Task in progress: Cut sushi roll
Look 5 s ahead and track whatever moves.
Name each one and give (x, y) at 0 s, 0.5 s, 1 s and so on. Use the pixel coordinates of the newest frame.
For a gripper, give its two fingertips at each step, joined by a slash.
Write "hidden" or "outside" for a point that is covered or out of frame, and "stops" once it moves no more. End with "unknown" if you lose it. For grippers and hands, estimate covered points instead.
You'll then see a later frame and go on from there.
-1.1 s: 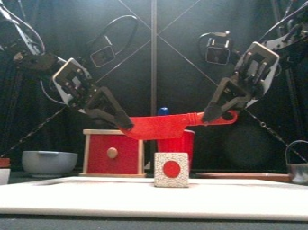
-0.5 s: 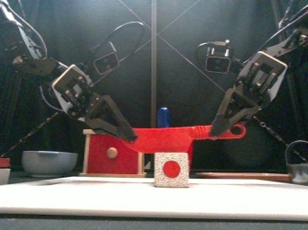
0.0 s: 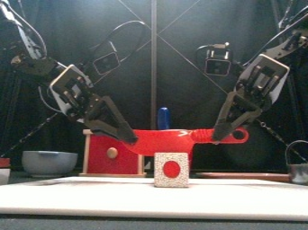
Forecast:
red plastic knife: (179, 140) (180, 143) (181, 155) (182, 166) (181, 158) (183, 128) (186, 134) (187, 138) (186, 147) (186, 163) (186, 166)
left gripper: (135, 142)/(132, 142) (135, 144)/(132, 144) (135, 156)/(132, 156) (136, 168)/(133, 167) (138, 159)/(134, 159) (138, 127)/(134, 128) (137, 135)/(134, 135) (137, 138)/(134, 138) (136, 150)/(133, 149) (135, 166)/(132, 166) (135, 170)/(131, 170)
right gripper: (215, 139)/(216, 143) (216, 144)/(217, 147) (218, 156)/(219, 159) (218, 169)/(218, 170) (213, 161)/(213, 162) (216, 131)/(216, 134) (223, 135)/(223, 138) (226, 140)/(225, 143) (226, 148)/(226, 150) (227, 167)/(226, 168) (227, 171)/(225, 172)

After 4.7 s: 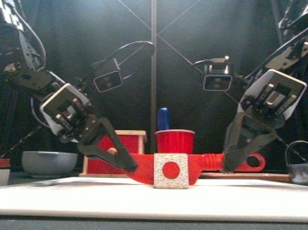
red plastic knife: (186, 167) (185, 166) (184, 166) (186, 153) (188, 140) (186, 135) (187, 135) (187, 143) (188, 157) (191, 167) (193, 165)
left gripper: (135, 170)/(131, 170) (135, 170)/(131, 170) (136, 169)/(132, 169) (135, 154)/(132, 154) (135, 139)/(132, 139) (133, 140)/(129, 141) (132, 141)/(128, 141) (130, 148)/(127, 148) (128, 161)/(124, 161) (125, 172)/(122, 172) (125, 172)/(121, 171)
right gripper: (228, 171)/(226, 172) (226, 171)/(225, 172) (223, 170)/(222, 171) (225, 159)/(224, 161) (227, 148)/(226, 151) (227, 132)/(226, 135) (228, 131)/(227, 135) (231, 143)/(230, 147) (234, 160)/(232, 163) (239, 175)/(236, 176) (243, 171)/(239, 172)

